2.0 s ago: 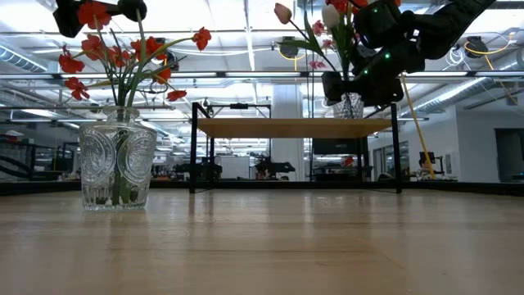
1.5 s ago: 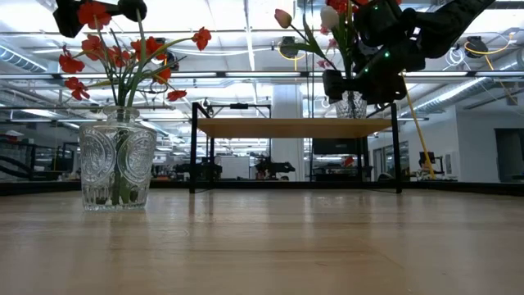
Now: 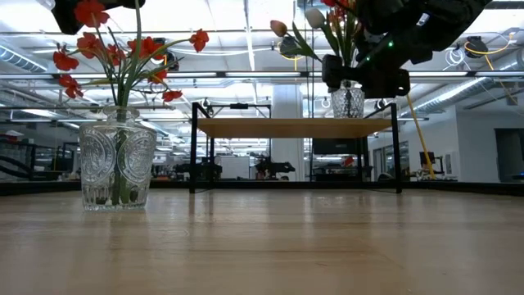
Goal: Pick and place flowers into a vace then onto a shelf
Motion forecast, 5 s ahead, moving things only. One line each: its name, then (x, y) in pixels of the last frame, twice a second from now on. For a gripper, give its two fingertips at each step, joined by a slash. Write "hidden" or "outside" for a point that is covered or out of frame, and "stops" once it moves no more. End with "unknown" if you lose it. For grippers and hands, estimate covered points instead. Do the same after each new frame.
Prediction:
embossed glass vase with red flowers: (118, 156) (118, 156) (118, 156) (118, 156) (118, 156) (117, 156) (115, 155) (112, 155) (109, 155) (105, 155) (104, 155)
robot's right gripper: (333, 98)/(366, 104) (331, 94)/(363, 105) (331, 90)/(364, 101) (330, 78)/(364, 91) (300, 58)/(324, 80) (287, 21)/(295, 65) (204, 53)/(227, 98) (143, 110)/(179, 144) (110, 137)/(153, 165) (108, 138)/(148, 163) (64, 170)/(117, 187)

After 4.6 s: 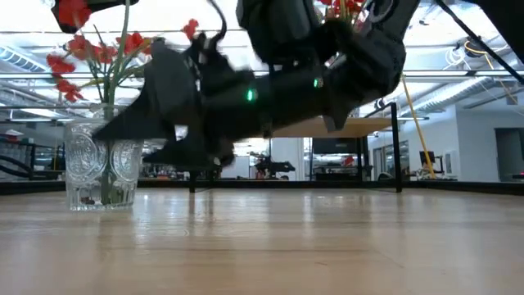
embossed glass vase with red flowers: (104, 155) (106, 154) (120, 150) (152, 138) (186, 112) (216, 84) (234, 85) (238, 84) (243, 91) (248, 99) (253, 100)
robot's right gripper: (100, 147)/(143, 169) (63, 169)/(116, 189) (86, 174)/(132, 189) (119, 164)/(160, 176) (164, 134)/(203, 144) (193, 105)/(227, 113) (216, 102)/(245, 106) (225, 99)/(251, 103) (231, 103)/(255, 107) (234, 120)/(257, 125) (241, 121)/(264, 126)

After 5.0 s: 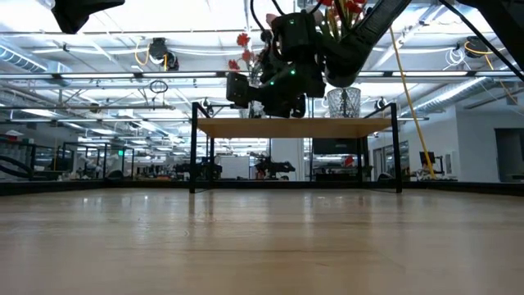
robot's right gripper: (241, 121)/(264, 126) (239, 124)/(264, 126) (237, 118)/(269, 121) (231, 105)/(266, 108) (224, 74)/(261, 89) (275, 53)/(291, 65) (392, 83)/(392, 83) (441, 108)/(441, 108) (431, 82)/(431, 82) (416, 77)/(416, 77) (414, 89)/(414, 89)

